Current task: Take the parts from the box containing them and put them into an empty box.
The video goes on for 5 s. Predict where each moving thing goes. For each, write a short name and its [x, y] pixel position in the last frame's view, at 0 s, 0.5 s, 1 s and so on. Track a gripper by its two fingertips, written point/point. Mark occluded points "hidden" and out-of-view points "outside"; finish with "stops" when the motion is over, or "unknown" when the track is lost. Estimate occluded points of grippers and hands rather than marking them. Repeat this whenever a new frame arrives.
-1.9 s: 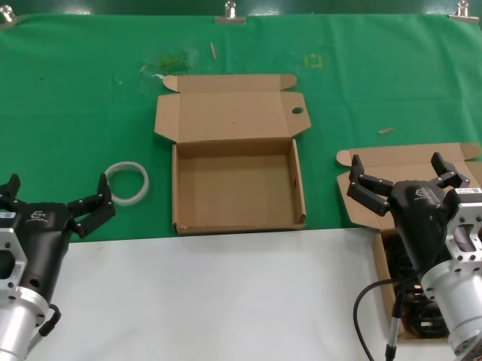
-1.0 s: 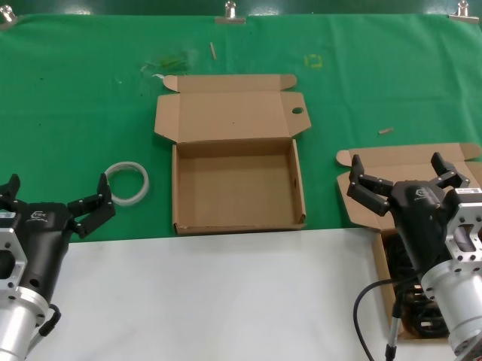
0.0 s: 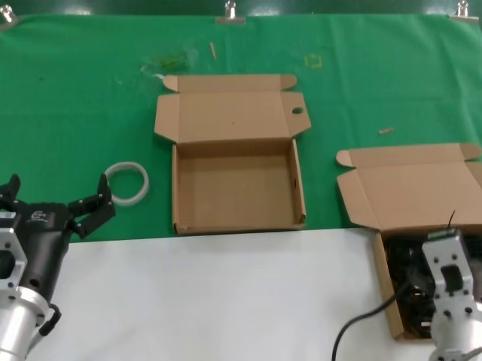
bundled black power cable: [440, 249] [440, 249] [440, 249] [440, 249] [440, 249] [440, 249] [436, 241] [429, 227] [423, 213] [372, 187] [315, 167]
robot's right gripper: [429, 253]/outside [465, 286]/outside [467, 285]/outside [471, 289]/outside [460, 285]/outside [451, 274]/[475, 228] [448, 270]/[463, 242] [448, 261]/[454, 251] [432, 225]/[437, 217] [368, 188]/[372, 180] [313, 169]/[316, 161]

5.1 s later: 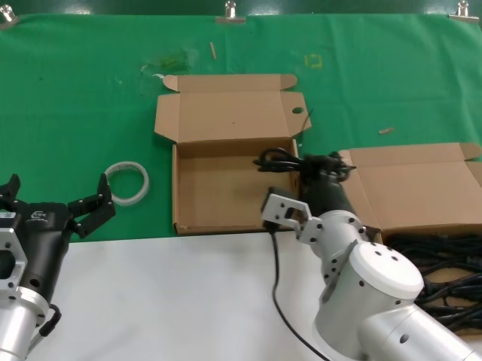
bundled black power cable: [304, 163] [256, 156] [245, 161] [234, 165] [224, 171] [214, 178] [203, 185] [189, 191] [183, 193] stops
robot's right gripper: [301, 167]/[305, 159] [256, 161]/[260, 154] [243, 172]/[248, 164] [229, 171]/[234, 163] [225, 176]/[231, 168] [223, 179]/[233, 166] [218, 189]/[241, 159] [214, 199]/[248, 153] [213, 200]/[257, 147] [224, 181]/[283, 138] [249, 164]/[318, 134]

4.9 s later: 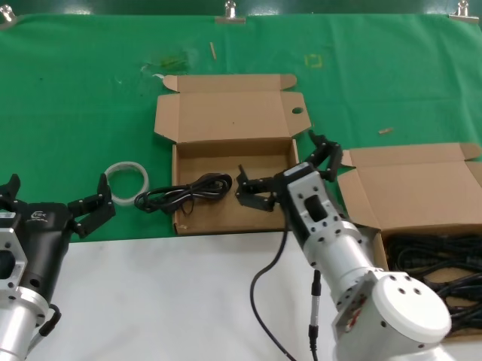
robot's right gripper: [243, 167]/[311, 134] [278, 155]/[351, 135] [320, 153]/[396, 144] [358, 159]/[435, 157] stops

